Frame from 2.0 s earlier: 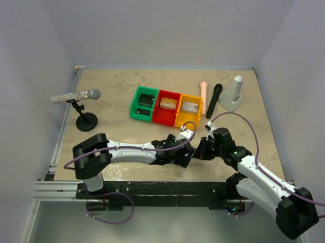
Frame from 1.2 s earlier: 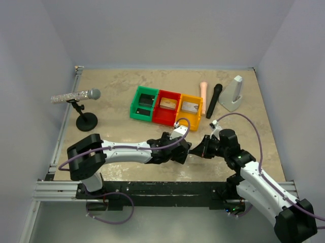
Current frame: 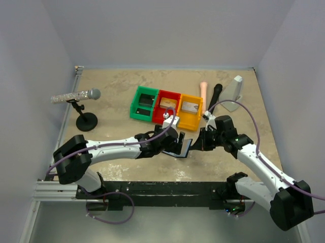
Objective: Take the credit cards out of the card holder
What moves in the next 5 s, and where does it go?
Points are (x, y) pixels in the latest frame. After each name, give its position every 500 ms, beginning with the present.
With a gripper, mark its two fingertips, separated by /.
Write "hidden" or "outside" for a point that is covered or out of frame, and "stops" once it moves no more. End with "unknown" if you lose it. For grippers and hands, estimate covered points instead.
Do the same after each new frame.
black card holder with blue sleeves: (179, 148) (180, 148) (180, 148) (181, 147) (182, 147) (182, 147) (182, 147) (183, 147) (184, 146) (184, 144) (184, 143)
robot's left gripper: (165, 140)/(181, 146) (170, 144)/(185, 151) (171, 144)/(185, 151) (168, 143)/(183, 149) (167, 141)/(182, 147) (166, 139)/(182, 145) (169, 141)/(184, 148) (170, 146)/(184, 153) (167, 144)/(181, 151) (165, 140)/(180, 147) (163, 136)/(178, 142)

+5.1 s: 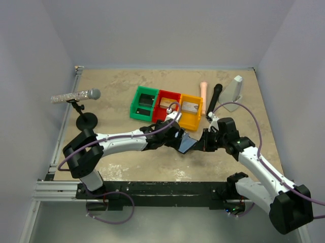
silver credit card: (181, 138) (181, 138) (180, 138) (178, 140) stops
robot's left gripper: (164, 136)/(179, 142) (165, 136)/(180, 142) (166, 137)/(181, 143) (160, 132)/(174, 135) (174, 130)/(182, 133) (177, 131)/(184, 134) (170, 136)/(174, 137) (169, 138)/(173, 139) (169, 142)/(172, 142) stops
robot's right gripper: (195, 148)/(195, 148) (195, 148)/(195, 148) (195, 148)/(195, 148) (195, 149)/(195, 149) (202, 151)/(202, 151) (201, 142)/(203, 142) (199, 135)/(204, 136) (184, 142)/(187, 142) (180, 142)/(185, 143) (179, 142)/(184, 143) (181, 143)/(183, 143)

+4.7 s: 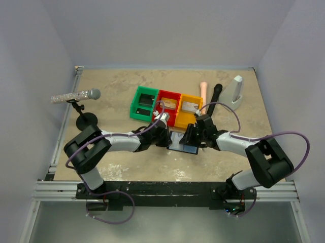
black card holder with blue sleeves: (183, 143) (183, 143) (180, 145) (179, 146) (182, 149) (184, 151) stops
silver credit card: (176, 141) (177, 141) (179, 143) (180, 145) (183, 148) (186, 150) (188, 151) (191, 150) (194, 145) (186, 150) (180, 157)
robot's left gripper: (170, 142)/(171, 143) (169, 143)/(171, 143) (167, 146)/(169, 146) (162, 150)/(163, 150) (161, 150)/(162, 150) (172, 149)/(175, 150) (177, 154)/(179, 155) (177, 153)/(179, 154) (173, 149)/(178, 150) (162, 138)/(169, 141) (172, 144)/(174, 151)
robot's right gripper: (180, 142)/(183, 143) (181, 143)/(182, 143) (181, 145)/(182, 145) (183, 146)/(183, 146) (185, 149)/(185, 149) (188, 150)/(188, 150) (190, 150)/(190, 150) (193, 150)/(193, 150) (197, 145)/(197, 145) (190, 147)/(190, 147) (186, 156)/(186, 156)

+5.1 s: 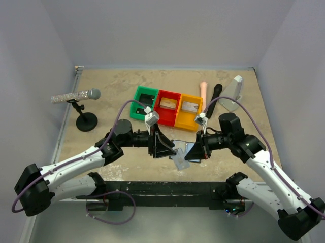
silver credit card: (180, 159) (180, 161) (180, 158) (177, 132) (176, 130) (176, 129) (195, 114) (193, 103) (191, 105) stops
robot's left gripper: (174, 145)/(176, 152) (176, 152)/(176, 155) (176, 151)/(176, 151) (169, 129)/(169, 129) (167, 128)/(167, 128) (167, 128)/(167, 128) (147, 124)/(154, 123) (136, 131)/(146, 129) (133, 134)/(144, 133) (134, 136)/(145, 135) (135, 136)/(146, 135)
robot's right gripper: (185, 158)/(185, 158) (185, 160)/(185, 160) (184, 159)/(187, 154) (183, 146)/(187, 143) (182, 139)/(185, 137) (181, 136)/(181, 136) (198, 122)/(198, 122) (198, 106)/(198, 106) (194, 106)/(194, 106) (193, 109)/(193, 109) (194, 106)/(194, 106)

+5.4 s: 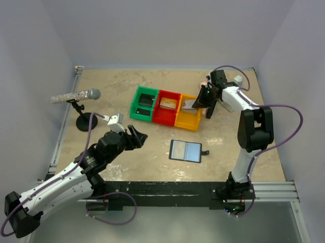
robot's left gripper: (135, 136)/(146, 135) (136, 136)/(147, 135) (137, 137)/(147, 136) (139, 137)/(149, 137) (141, 139)/(151, 138) (141, 139)/(152, 139) stops
robot's right gripper: (194, 107)/(194, 107) (194, 105)/(196, 107) (194, 104)/(197, 105) (188, 110)/(188, 110) (190, 114)/(190, 114) (192, 111)/(192, 111) (187, 115)/(187, 115) (191, 112)/(191, 112) (196, 116)/(196, 116) (192, 106)/(193, 106) (185, 105)/(187, 104)

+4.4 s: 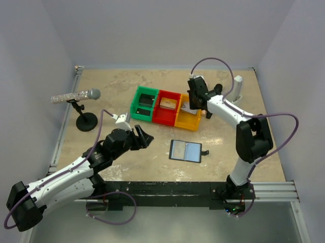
silver credit card: (189, 108) (189, 108) (189, 108) (189, 108) (189, 108) (189, 108) (188, 109) (185, 113) (181, 118) (179, 120) (178, 121)
joined green, red and yellow bins: (167, 108) (167, 108) (167, 108) (167, 108) (167, 108) (167, 108) (165, 109) (162, 116) (158, 122) (155, 124) (154, 124)
robot's left gripper: (143, 138)/(153, 137) (143, 139)/(153, 138) (144, 141)/(154, 140) (145, 142)/(154, 140) (143, 138)/(154, 136) (143, 139)/(153, 137) (142, 139)/(153, 138) (142, 139)/(153, 137) (143, 138)/(154, 137) (162, 123)/(169, 124) (177, 126)/(178, 126)
robot's right gripper: (195, 106)/(195, 106) (184, 103)/(186, 102) (187, 113)/(192, 113) (190, 109)/(196, 109) (192, 112)/(206, 113) (196, 123)/(202, 124) (197, 124)/(199, 124) (195, 126)/(197, 127) (191, 131)/(193, 131) (189, 136)/(191, 136) (187, 135)/(189, 136)

